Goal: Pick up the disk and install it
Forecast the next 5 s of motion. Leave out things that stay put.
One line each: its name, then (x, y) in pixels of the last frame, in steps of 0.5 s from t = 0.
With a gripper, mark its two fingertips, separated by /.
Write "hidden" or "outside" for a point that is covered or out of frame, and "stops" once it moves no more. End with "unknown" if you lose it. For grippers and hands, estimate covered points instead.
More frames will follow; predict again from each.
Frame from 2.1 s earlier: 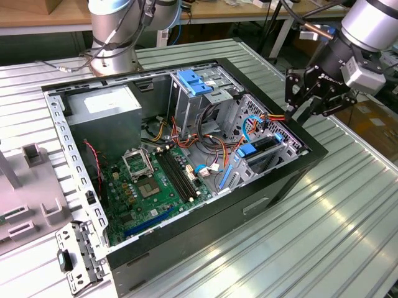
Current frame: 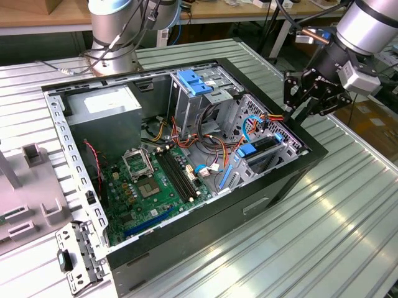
black SATA power connector: (289, 118) (289, 118) (290, 117) (290, 117) (290, 117) (287, 116) (283, 119) (277, 123) (271, 128) stops
gripper: (290, 115)/(302, 118) (294, 116)/(297, 117) (294, 116)/(297, 117) (294, 114)/(298, 116) (293, 112)/(297, 113) (291, 112)/(294, 113) (287, 115)/(291, 116) (281, 119)/(284, 121) (275, 125)/(278, 126) stops

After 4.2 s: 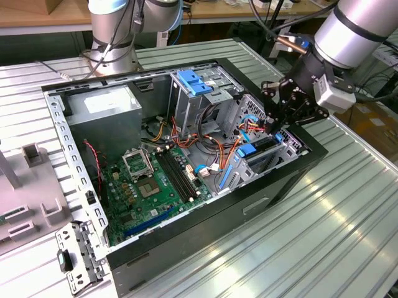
black SATA power connector: (269, 130) (270, 130) (270, 130) (270, 130) (271, 131) (271, 131) (271, 131) (270, 132) (267, 134) (265, 136) (263, 136)
gripper: (274, 126)/(277, 127) (273, 127)/(277, 129) (274, 127)/(277, 129) (275, 127)/(278, 128) (275, 127)/(279, 129) (277, 127)/(280, 129) (278, 127)/(281, 129) (278, 127)/(281, 129) (272, 129)/(275, 132) (266, 133)/(269, 135) (266, 133)/(269, 136)

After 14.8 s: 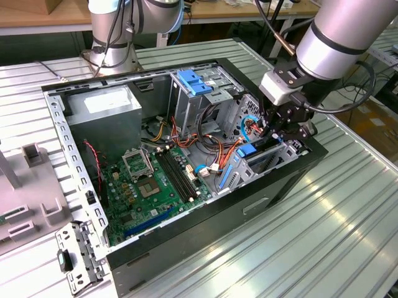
gripper: (270, 134)/(273, 137) (270, 135)/(272, 138) (269, 134)/(274, 139) (271, 128)/(276, 134) (272, 130)/(273, 131) (274, 131)/(275, 131) (274, 132)/(274, 132) (276, 129)/(277, 129) (279, 127)/(279, 127) stops

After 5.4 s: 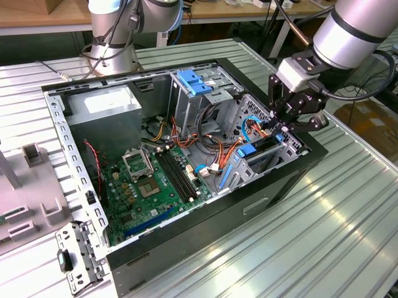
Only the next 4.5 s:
gripper: (279, 126)/(279, 127) (276, 123)/(283, 130) (277, 117)/(284, 125) (271, 117)/(277, 125) (269, 116)/(275, 124) (267, 117)/(274, 125) (267, 119)/(274, 126) (268, 121)/(272, 125) stops

